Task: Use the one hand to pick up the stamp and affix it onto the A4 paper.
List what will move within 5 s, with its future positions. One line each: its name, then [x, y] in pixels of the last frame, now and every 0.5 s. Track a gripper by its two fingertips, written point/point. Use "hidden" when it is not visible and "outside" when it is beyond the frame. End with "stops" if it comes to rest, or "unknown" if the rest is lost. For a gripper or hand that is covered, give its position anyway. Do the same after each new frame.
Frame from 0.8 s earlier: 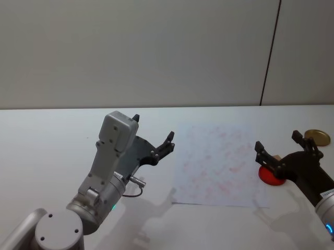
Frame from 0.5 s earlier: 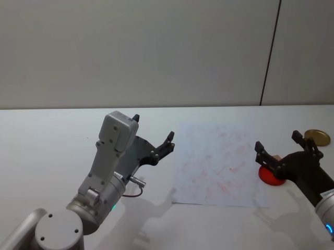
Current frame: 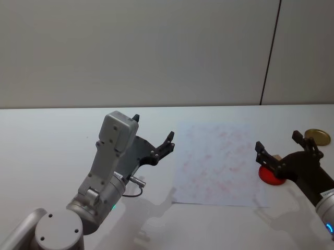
wooden block stamp: [279, 164] [279, 164] [279, 164] [279, 164] [279, 164] [279, 165] [275, 157] [263, 154] [245, 164] [240, 179] [239, 186]
right gripper: [258, 143]/[295, 132] [262, 147]/[297, 137] [264, 152]/[297, 144] [265, 160]/[297, 153] [268, 165]/[295, 159] [274, 168]/[288, 165] [272, 160]/[285, 160] [261, 158]/[274, 158] [244, 169]/[255, 167] [240, 184]/[250, 181] [238, 191]/[249, 188]

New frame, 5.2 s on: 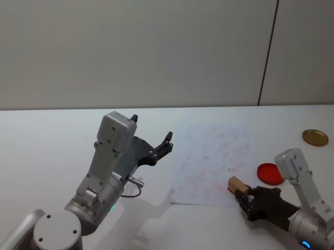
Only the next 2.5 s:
wooden block stamp: [239, 186] [243, 176] [260, 153] [275, 147] [278, 156] [279, 159]
right gripper: [237, 192]/[248, 189] [242, 182]/[253, 180] [259, 158]/[272, 158] [273, 152]/[286, 153] [276, 160]/[289, 159] [277, 165]/[290, 163]

